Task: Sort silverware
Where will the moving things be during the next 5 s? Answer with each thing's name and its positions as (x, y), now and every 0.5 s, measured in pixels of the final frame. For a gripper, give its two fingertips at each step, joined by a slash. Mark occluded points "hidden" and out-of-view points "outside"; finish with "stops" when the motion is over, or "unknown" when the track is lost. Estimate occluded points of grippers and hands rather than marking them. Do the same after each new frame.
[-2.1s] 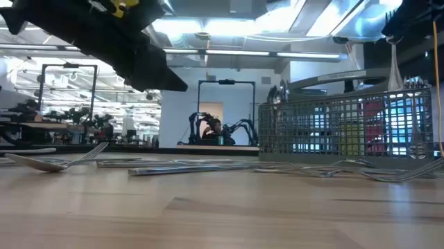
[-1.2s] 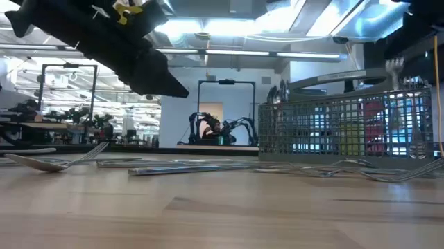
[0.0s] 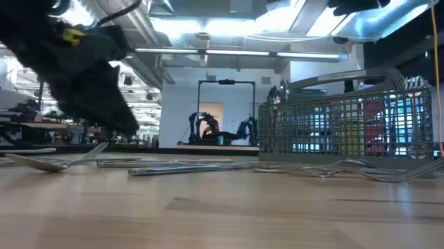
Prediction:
silver spoon: (68, 163) (68, 163) (68, 163) (92, 139) (134, 101) (163, 85) (168, 83) (168, 83) (168, 84) (185, 100) (209, 113)
left gripper: (132, 134)/(137, 128) (108, 138)/(117, 127) (99, 162)/(105, 157) (121, 144)/(125, 141) (161, 106)/(163, 104) (188, 88)/(190, 85) (193, 86)/(195, 83) stops
right gripper: (329, 6)/(336, 14) (307, 42)/(310, 44) (299, 54)/(301, 56) (272, 50)/(274, 56) (231, 43)/(235, 54) (210, 60)/(214, 72) (205, 67)/(209, 79) (197, 75)/(198, 90) (197, 81)/(195, 90) (207, 99)/(207, 105) (224, 113)/(226, 118)

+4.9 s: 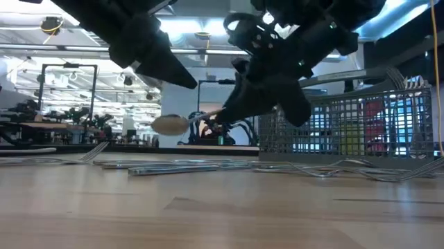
silver spoon: (202, 116) (238, 101) (263, 49) (268, 22) (268, 20) (269, 26) (269, 39) (263, 44) (262, 39) (266, 32) (277, 38)
left gripper: (194, 88)/(196, 84) (192, 90)/(194, 86) (193, 93)/(196, 89) (212, 85)/(215, 81) (240, 43)/(239, 38) (253, 21)/(252, 13) (258, 16)/(257, 9) (262, 13)/(260, 8) (260, 12)/(258, 7) (240, 32)/(239, 27) (211, 83)/(212, 80)
right gripper: (217, 116)/(219, 121) (251, 101)/(254, 104) (271, 55)/(273, 58) (273, 29)/(274, 33) (273, 28)/(274, 33) (271, 36)/(271, 40) (264, 51)/(265, 54) (248, 57)/(249, 61) (245, 49)/(246, 52) (247, 41)/(248, 44) (259, 48)/(261, 51)

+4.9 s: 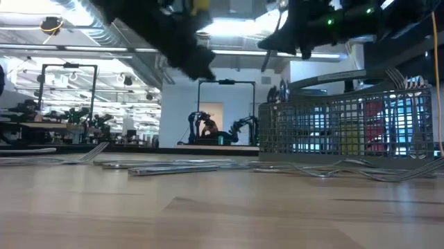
silver spoon: (276, 30) (279, 66) (278, 81) (275, 101) (271, 116) stops
left gripper: (213, 80)/(214, 76) (201, 98)/(202, 95) (196, 106)/(198, 102) (196, 106)/(198, 102) (196, 106)/(198, 103) (196, 107)/(198, 104) (196, 110)/(198, 107) (210, 127)/(212, 124) (185, 133)/(189, 129) (148, 138)/(153, 132) (138, 154)/(144, 149)
right gripper: (257, 44)/(259, 47) (266, 65)/(268, 69) (268, 73)/(270, 76) (268, 74)/(270, 78) (268, 78)/(273, 81) (267, 80)/(281, 83) (262, 60)/(272, 66) (262, 26)/(264, 35) (253, 20)/(253, 29) (224, 12)/(225, 23) (223, 11)/(223, 23)

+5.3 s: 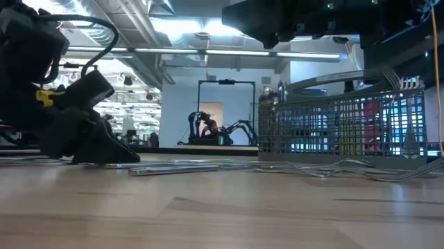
left gripper: (132, 163)/(139, 159) (137, 162)/(140, 159) (142, 162)/(144, 157) (143, 148)/(146, 143) (145, 134)/(147, 129) (146, 120)/(148, 115) (98, 117)/(101, 113) (63, 141)/(67, 137) (50, 153)/(55, 149) stops
right gripper: (223, 10)/(223, 23) (223, 10)/(223, 23) (223, 10)/(223, 23) (207, 39)/(208, 50) (192, 68)/(194, 76) (177, 98)/(180, 103) (183, 108)/(186, 113) (186, 113)/(190, 119) (216, 125)/(220, 130) (265, 142)/(270, 145) (314, 158)/(320, 161)

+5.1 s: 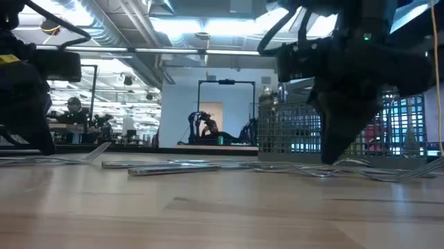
silver fork: (355, 172) (346, 170) (337, 169) (308, 135) (320, 82) (359, 54) (362, 41) (349, 19) (345, 11) (366, 20) (383, 35)
left gripper: (49, 154)/(55, 151) (50, 154)/(56, 151) (52, 154)/(57, 150) (54, 153)/(59, 150) (58, 152)/(63, 148) (62, 151)/(68, 147) stops
right gripper: (324, 162)/(330, 164) (318, 166)/(324, 167) (311, 170)/(319, 171) (293, 137)/(300, 138) (304, 81)/(309, 83) (341, 56)/(347, 58) (350, 44)/(356, 47) (334, 30)/(339, 32) (334, 24)/(338, 26) (355, 35)/(359, 37) (362, 56)/(367, 58)

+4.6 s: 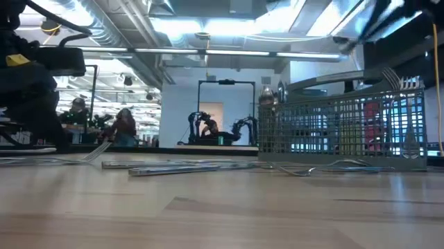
silver fork: (371, 22) (386, 38) (389, 43) (375, 33) (367, 29) (371, 31) (360, 55) (357, 63) (357, 63) (350, 52) (340, 39)
left gripper: (64, 151)/(69, 147) (64, 150)/(70, 147) (94, 123)/(98, 120) (166, 57)/(167, 52) (258, 20)/(262, 6) (307, 27)/(306, 1) (310, 34)/(316, 4) (306, 50)/(315, 22) (309, 48)/(313, 37) (306, 49)/(307, 43) (300, 52)/(300, 47)
right gripper: (359, 38)/(364, 39) (363, 60)/(368, 63) (361, 60)/(366, 63) (350, 26)/(356, 27) (344, 10)/(352, 8) (345, 16)/(352, 17) (336, 44)/(340, 48) (334, 54)/(338, 59) (334, 55)/(339, 60) (335, 35)/(352, 39) (338, 11)/(368, 12)

